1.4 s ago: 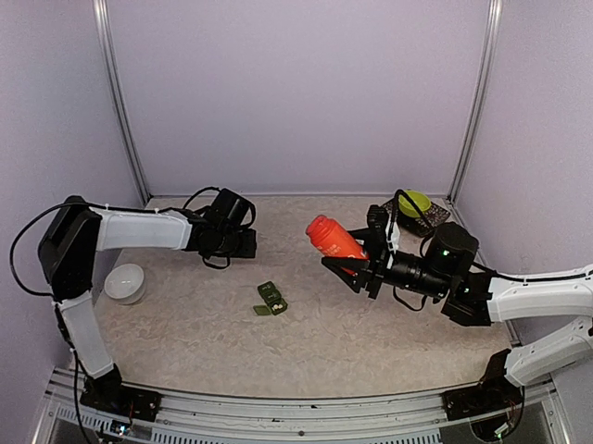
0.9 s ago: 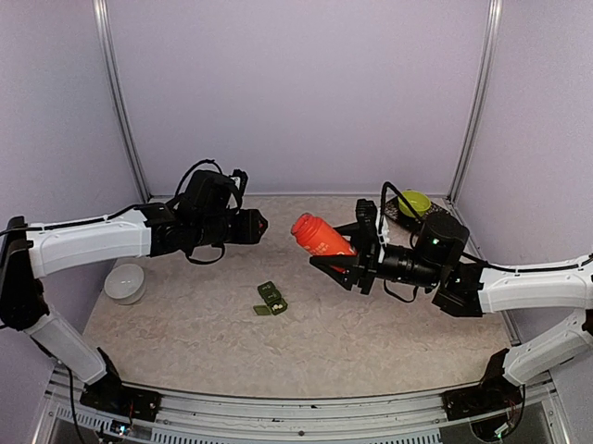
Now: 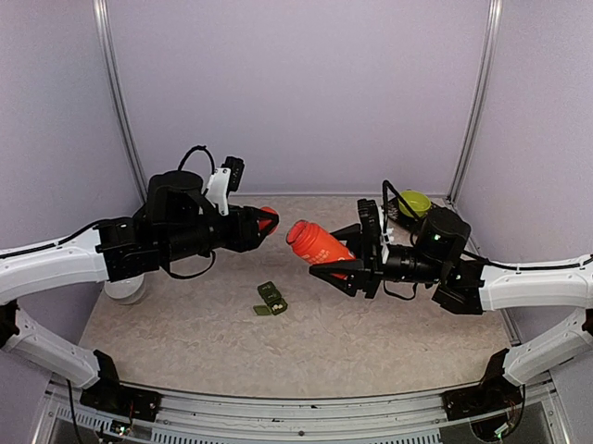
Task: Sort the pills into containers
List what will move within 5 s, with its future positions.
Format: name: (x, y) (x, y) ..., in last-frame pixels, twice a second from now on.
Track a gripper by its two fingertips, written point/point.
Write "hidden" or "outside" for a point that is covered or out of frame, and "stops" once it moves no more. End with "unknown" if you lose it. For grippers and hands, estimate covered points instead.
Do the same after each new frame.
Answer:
red pill bottle: (321, 249) (325, 256) (329, 264) (332, 265) (330, 267) (329, 264) (330, 257) (333, 251) stops
red bottle cap: (267, 221) (274, 228) (281, 235) (291, 247) (299, 254) (302, 251) (303, 242) (306, 235) stops
robot's left gripper: (257, 216)/(276, 219) (261, 222)/(276, 226) (276, 226)/(285, 235) (287, 237)/(293, 250) (295, 239)/(300, 254) (301, 244)/(306, 259) (301, 233)/(311, 243) (305, 228)/(314, 236) stops
robot's right gripper: (311, 267)/(314, 243) (322, 263)/(323, 242) (324, 282)/(320, 261) (326, 284)/(319, 262) (326, 286)/(317, 265) (324, 287)/(315, 268) (322, 273)/(320, 253) (324, 268)/(322, 248) stops

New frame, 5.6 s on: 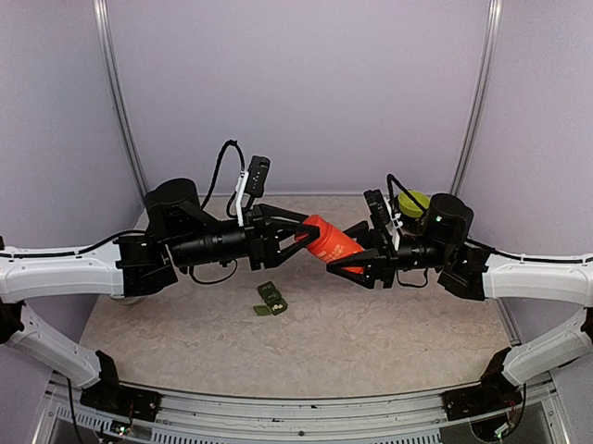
red pill bottle: (336, 248) (336, 244) (334, 236) (333, 233) (329, 233) (331, 230) (335, 230) (338, 239) (333, 239) (335, 258) (335, 273)
red bottle cap: (309, 230) (311, 226) (311, 216) (310, 211) (307, 212) (308, 208) (312, 205) (314, 216) (309, 217) (309, 243) (307, 263)
robot's left gripper: (310, 223)/(319, 233) (310, 218)/(319, 227) (308, 208)/(319, 212) (306, 207)/(319, 207) (304, 209)/(316, 205) (305, 204)/(318, 202) (310, 197)/(319, 202) (317, 212)/(322, 227) (292, 231)/(302, 259) (284, 226)/(291, 274) (303, 244)/(298, 286)
robot's right gripper: (327, 267)/(324, 246) (327, 262)/(324, 242) (324, 251)/(324, 231) (320, 246)/(325, 227) (317, 244)/(325, 226) (318, 241)/(325, 224) (322, 241)/(323, 226) (331, 252)/(323, 237) (326, 254)/(320, 239) (334, 281)/(323, 263) (335, 294)/(321, 277)

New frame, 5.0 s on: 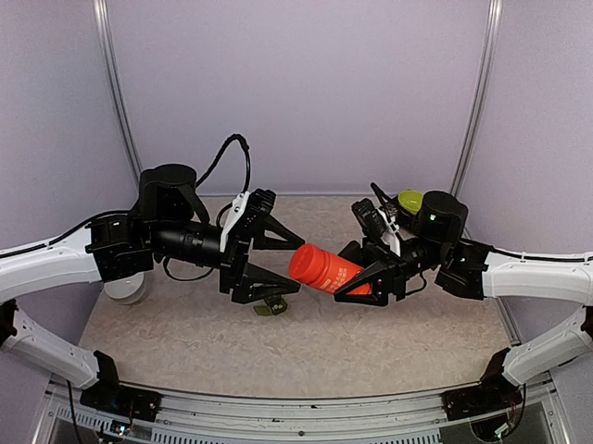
red pill bottle: (335, 274) (331, 275) (330, 272) (330, 264) (335, 251) (339, 240) (343, 246) (345, 257) (342, 259) (338, 262) (336, 246)
red bottle cap: (307, 264) (303, 264) (302, 261) (302, 251) (309, 235) (315, 221) (318, 227) (320, 238) (317, 240) (313, 242) (312, 223)
robot's left gripper: (303, 245)/(298, 287) (305, 246)/(298, 287) (305, 246)/(304, 277) (300, 236)/(305, 262) (310, 224)/(317, 237) (315, 213)/(324, 221) (317, 218)/(324, 235) (324, 227)/(323, 250) (323, 226)/(324, 251) (322, 233)/(319, 268) (312, 247)/(312, 294)
robot's right gripper: (335, 295)/(320, 277) (331, 294)/(317, 278) (330, 292)/(316, 276) (326, 282)/(316, 266) (329, 268)/(323, 246) (330, 255)/(330, 232) (334, 265)/(328, 245) (343, 278)/(327, 261) (343, 274)/(327, 261) (343, 279)/(322, 269) (333, 262)/(318, 252)

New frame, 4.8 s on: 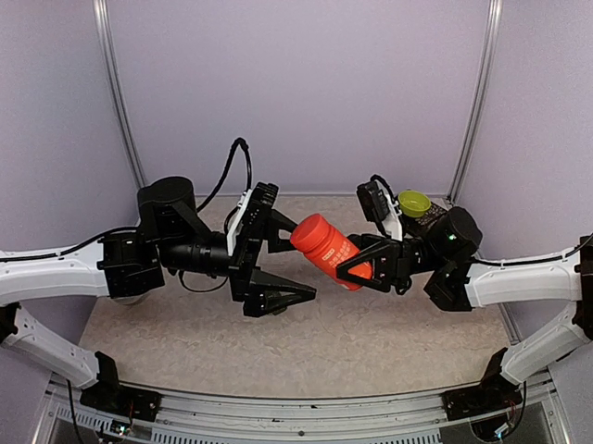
red pill bottle: (335, 255) (337, 232) (338, 232) (339, 230) (341, 226) (347, 223) (342, 225) (339, 226) (343, 233) (346, 240) (346, 242)
red bottle cap: (310, 233) (314, 208) (315, 210) (316, 208) (318, 203) (327, 199) (322, 202) (318, 204) (318, 213) (320, 220) (320, 222)
robot's left gripper: (319, 241)/(314, 294) (293, 233)/(307, 262) (292, 201)/(313, 213) (302, 210)/(325, 222) (303, 203)/(324, 216) (281, 195)/(297, 205) (280, 215)/(298, 217) (279, 204)/(301, 203) (289, 196)/(311, 208) (312, 203)/(323, 220) (320, 225)/(328, 241)
robot's right gripper: (337, 268)/(319, 260) (332, 246)/(327, 229) (328, 247)/(332, 229) (328, 247)/(332, 229) (329, 242)/(335, 224) (337, 234)/(346, 218) (330, 237)/(339, 220) (328, 239)/(335, 221) (331, 248)/(336, 230) (337, 262)/(339, 242) (337, 262)/(340, 242)

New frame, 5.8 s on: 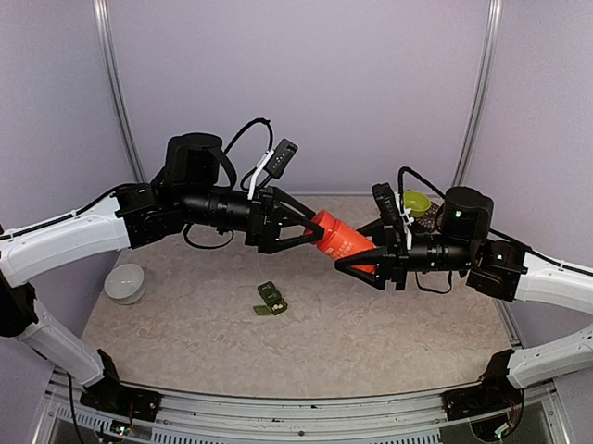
red pill bottle: (347, 245) (344, 247) (344, 247) (344, 246) (346, 244) (348, 239) (348, 234) (350, 235) (353, 250) (352, 263) (349, 271)
red bottle cap: (320, 227) (318, 230) (318, 230) (318, 230) (320, 225) (322, 221) (323, 217) (325, 217) (324, 229) (321, 245) (319, 255)
robot's left gripper: (315, 217)/(322, 234) (317, 220)/(321, 234) (318, 224)/(322, 237) (318, 225)/(322, 236) (320, 223)/(325, 229) (323, 219)/(333, 219) (322, 220)/(333, 212) (323, 212)/(334, 208) (331, 217)/(331, 230) (329, 234)/(325, 257) (328, 241)/(323, 269)
robot's right gripper: (337, 263)/(339, 243) (335, 265)/(337, 245) (334, 266)/(337, 246) (334, 266)/(336, 246) (336, 264)/(339, 243) (337, 256)/(344, 234) (334, 251)/(346, 229) (332, 247)/(343, 226) (341, 268)/(338, 243) (344, 289)/(331, 264) (345, 296)/(330, 273)

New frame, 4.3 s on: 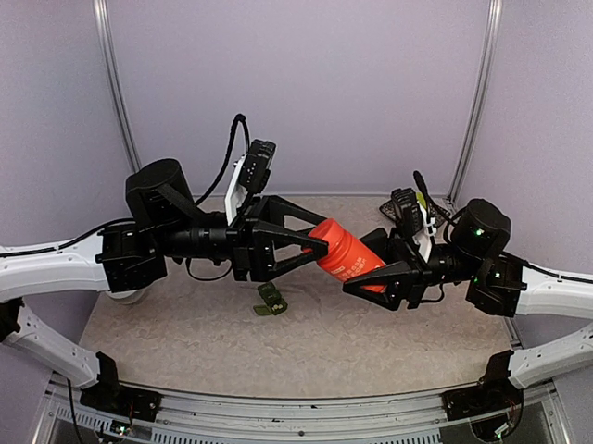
red pill bottle: (353, 259) (349, 270) (347, 273) (345, 262) (343, 261) (341, 260) (337, 256) (336, 247) (338, 250) stops
red bottle cap: (322, 240) (320, 252) (319, 258) (317, 243) (315, 242) (312, 242) (309, 237) (309, 227) (309, 233) stops
robot's left gripper: (330, 229)/(328, 250) (328, 240)/(323, 266) (327, 244)/(321, 273) (322, 229)/(322, 255) (322, 216)/(327, 235) (320, 221)/(323, 248) (312, 236)/(310, 274) (297, 233)/(301, 276) (288, 209)/(309, 216) (299, 227)/(318, 227) (308, 236)/(320, 236)
robot's right gripper: (344, 283)/(334, 258) (344, 295)/(329, 271) (345, 299)/(329, 277) (341, 285)/(328, 267) (338, 270)/(330, 250) (338, 276)/(327, 258) (334, 280)/(320, 265) (330, 259)/(326, 240) (328, 268)/(333, 244) stops

